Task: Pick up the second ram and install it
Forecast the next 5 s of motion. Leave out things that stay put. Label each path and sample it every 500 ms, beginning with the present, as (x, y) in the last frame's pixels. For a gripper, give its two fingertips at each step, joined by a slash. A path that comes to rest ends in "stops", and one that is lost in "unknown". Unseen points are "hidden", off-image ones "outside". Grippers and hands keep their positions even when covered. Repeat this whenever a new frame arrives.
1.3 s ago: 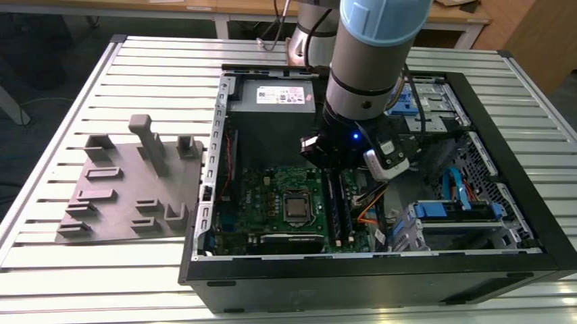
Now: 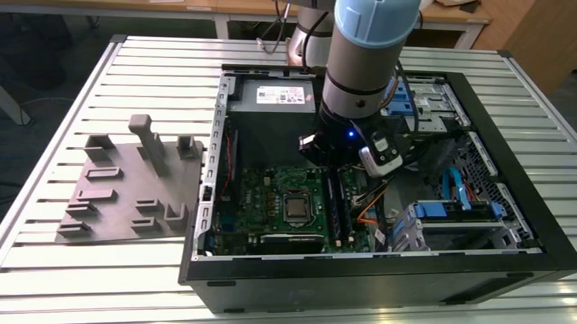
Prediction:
gripper: (331, 175)/(330, 175) (332, 172)/(331, 172) (332, 176)/(332, 176) (334, 185)/(333, 185) (335, 195)/(335, 195) (336, 204)/(336, 204) (337, 211)/(337, 211) stops

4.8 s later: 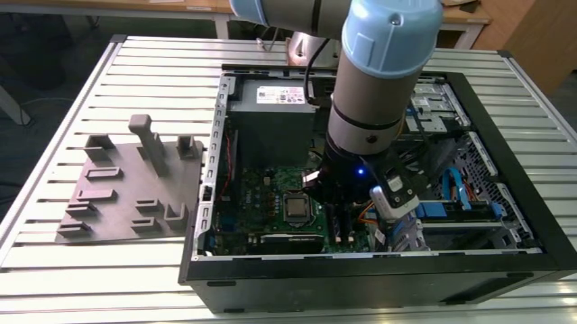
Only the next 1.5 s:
gripper: (337, 212)/(337, 212) (339, 208)/(339, 208) (338, 201)/(338, 201) (337, 194)/(337, 194)

